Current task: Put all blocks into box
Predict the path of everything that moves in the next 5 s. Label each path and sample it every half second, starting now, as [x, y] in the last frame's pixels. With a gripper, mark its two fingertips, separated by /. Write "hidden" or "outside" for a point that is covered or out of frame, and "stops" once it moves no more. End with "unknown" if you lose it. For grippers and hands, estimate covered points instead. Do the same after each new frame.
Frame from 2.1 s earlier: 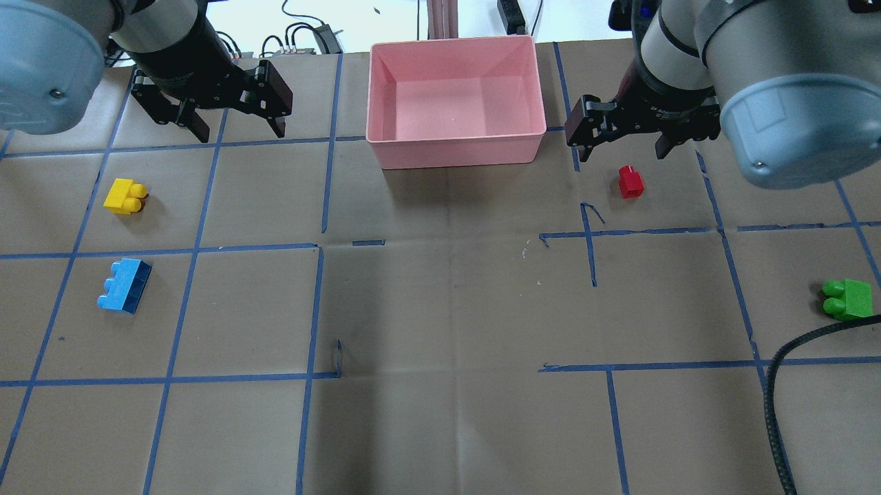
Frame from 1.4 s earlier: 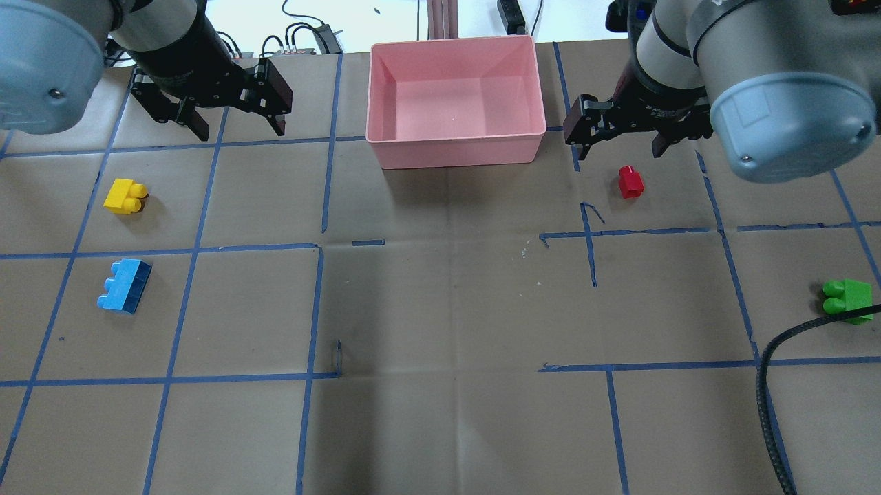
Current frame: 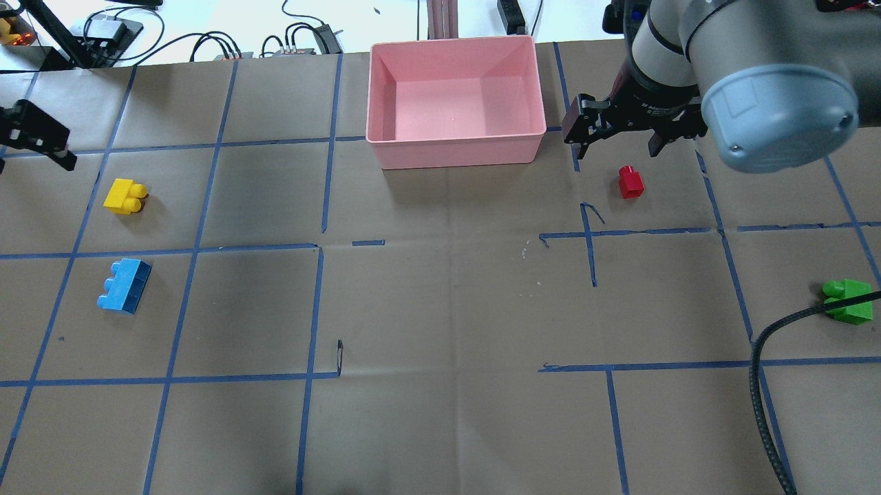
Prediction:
blue block: [124, 286] [124, 286] [124, 286] [124, 286] [124, 286] [124, 286] [123, 286] [114, 277] [90, 228] [106, 150] [210, 86]
robot's left gripper: [11, 171]/[76, 167] outside/[21, 219] [9, 243]/[62, 243] [59, 260]/[106, 260] [89, 269]/[132, 270] [104, 276]/[144, 277] [110, 279]/[147, 281] [112, 277]/[138, 279] [77, 225]/[107, 227] [80, 145]/[114, 144] [192, 76]/[227, 71]
robot's right gripper: [580, 155]/[647, 153] [633, 148]/[699, 145] [766, 148]/[833, 142] [840, 199]/outside [846, 232]/outside [826, 250]/[879, 260] [830, 271]/outside [838, 284]/outside [835, 285]/outside [825, 293]/[879, 305] [825, 292]/[877, 304]

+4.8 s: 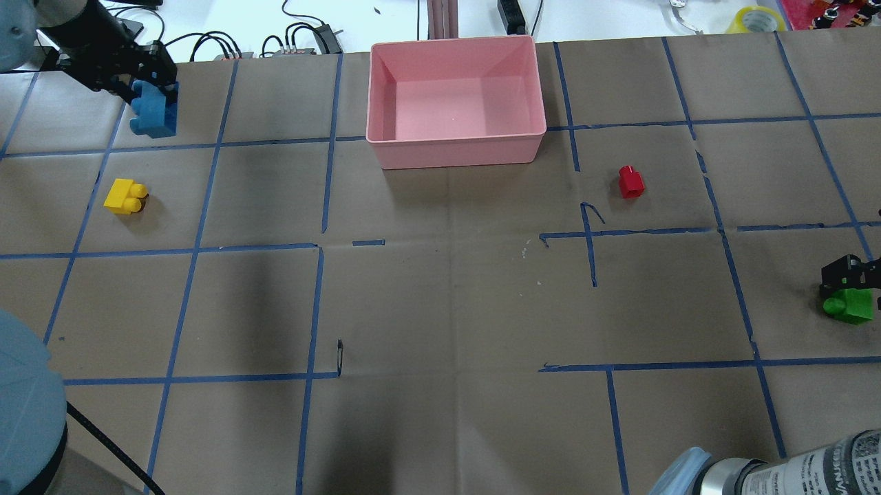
blue block: [154, 109] [295, 51] [363, 67] [417, 85] [428, 114] stops
green block: [848, 300] [851, 302] [866, 288] [879, 261] [878, 153] [837, 92] [718, 60] [581, 43] [492, 43] [472, 100] [463, 115]
robot's left gripper: [138, 103]/[174, 99] [278, 47]/[313, 40] [365, 58]/[396, 50] [400, 82]/[429, 75] [399, 78]/[436, 69] [355, 37]/[404, 22] [230, 26]/[283, 13] [114, 63]/[168, 57] [61, 114]/[109, 110] [62, 155]/[104, 156] [90, 183]/[129, 186]
robot's right gripper: [824, 292]/[878, 305] [827, 295]/[869, 305] [840, 291]/[878, 299] [874, 249]/outside [872, 142]/outside [809, 89]/[851, 77] [686, 57]/[729, 49] [552, 46]/[592, 44] [461, 42]/[496, 42] [447, 50]/[488, 50] [451, 36]/[503, 36]

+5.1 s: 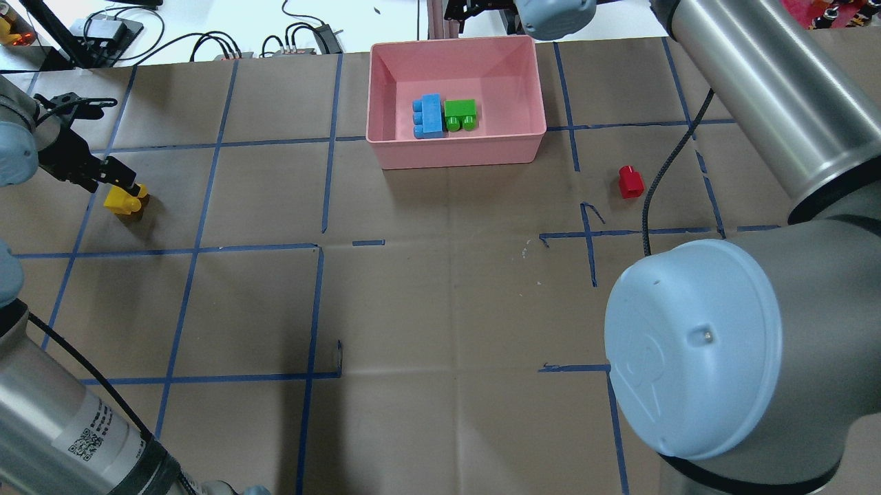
yellow block: [125, 197] [125, 197] [124, 198] [113, 175] [177, 129] [248, 81] [319, 45] [389, 65] [400, 92] [398, 99] [398, 99]
small red block: [630, 182] [630, 182] [630, 182] [630, 182] [630, 182] [630, 182] [630, 182] [630, 182] [630, 182] [632, 179] [642, 151]
robot's left gripper: [98, 189]/[136, 192] [111, 196]/[149, 200] [120, 197]/[147, 200] [110, 178]/[136, 181] [93, 119]/[123, 123] [175, 64]/[208, 62] [312, 47]/[344, 40] [383, 67]/[412, 57] [395, 83]/[427, 73] [377, 67]/[423, 54] [292, 51]/[345, 41]
robot's right gripper: [466, 29]/[518, 27] [571, 38]/[625, 30] [631, 100]/[686, 89] [606, 162]/[655, 157] [611, 188]/[657, 185] [609, 191]/[653, 191] [604, 182]/[645, 181] [603, 185]/[645, 184] [606, 187]/[644, 187] [616, 186]/[638, 185] [627, 157]/[646, 156]

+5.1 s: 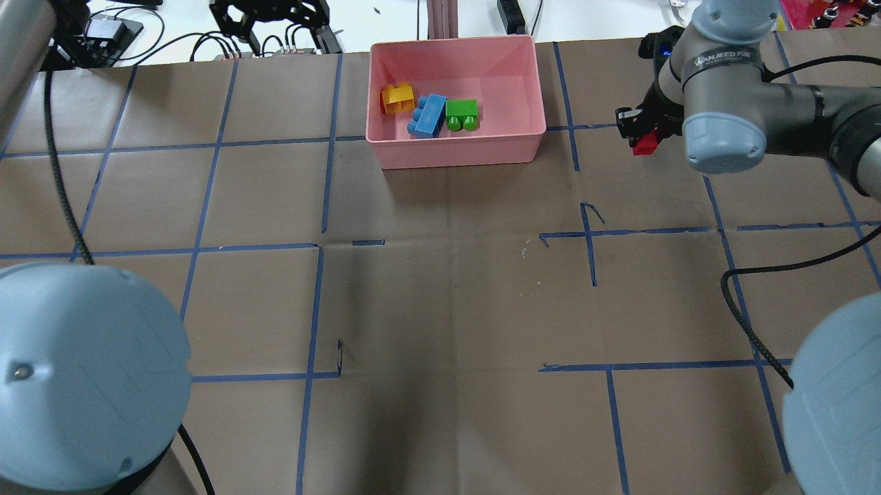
small red block: [646, 140] [631, 99] [540, 84] [475, 68] [460, 80] [443, 135] stops
robot's left gripper: [258, 54]/[314, 46] [184, 96]/[246, 91] [177, 133]/[245, 126] [208, 140]/[277, 134] stops
robot's right gripper: [632, 144]/[651, 143] [614, 104]/[636, 103] [519, 86]/[540, 89] [461, 71]/[480, 75] [452, 68]/[479, 74] [441, 59]/[491, 70] [474, 49]/[530, 53] [562, 64]/[632, 61] [588, 149]/[664, 146] [594, 201]/[668, 198] [594, 200]/[669, 199]

